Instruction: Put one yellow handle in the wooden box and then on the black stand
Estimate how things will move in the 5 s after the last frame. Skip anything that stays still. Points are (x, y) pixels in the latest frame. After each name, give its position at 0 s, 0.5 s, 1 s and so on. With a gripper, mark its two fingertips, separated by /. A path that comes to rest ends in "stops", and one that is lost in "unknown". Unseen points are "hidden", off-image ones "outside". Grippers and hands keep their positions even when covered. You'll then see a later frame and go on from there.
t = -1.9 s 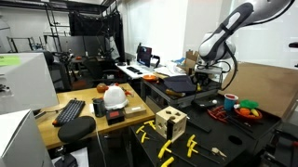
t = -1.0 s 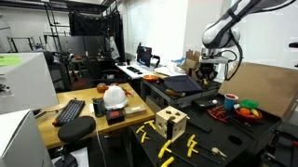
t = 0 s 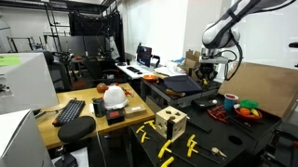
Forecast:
yellow T-handle hex key: (204, 85) (204, 85) (204, 85) (204, 85) (204, 85) (204, 86) (203, 86) (203, 87) (206, 89) (207, 92) (207, 94)
gripper: (205, 86)/(202, 85) (205, 86)/(202, 85) (205, 86)/(202, 85) (205, 86)/(202, 85) (205, 86)/(202, 85) (205, 86)/(202, 86) (204, 87)/(202, 87) (203, 87)/(201, 86) (207, 89)/(205, 88) (209, 92)/(206, 92) (209, 94)/(207, 93)

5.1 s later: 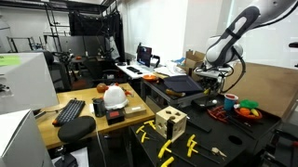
yellow T-handle hex key: (207, 95) (206, 98) (203, 101) (202, 103) (201, 104) (201, 105) (200, 107) stops
gripper: (209, 94)/(207, 93) (210, 98)/(207, 97) (206, 102)/(204, 101) (205, 103)/(203, 102) (204, 103)/(202, 103) (204, 105)/(202, 104) (203, 106)/(201, 106) stops

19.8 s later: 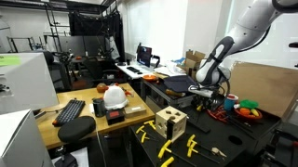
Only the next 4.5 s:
gripper: (202, 110)/(200, 110) (202, 110)/(200, 110) (202, 112)/(200, 111) (201, 112)/(199, 112) (200, 112)/(198, 111) (202, 113)/(198, 111) (206, 113)/(195, 108) (207, 107)/(195, 102) (207, 102)/(195, 98) (211, 100)/(196, 95)

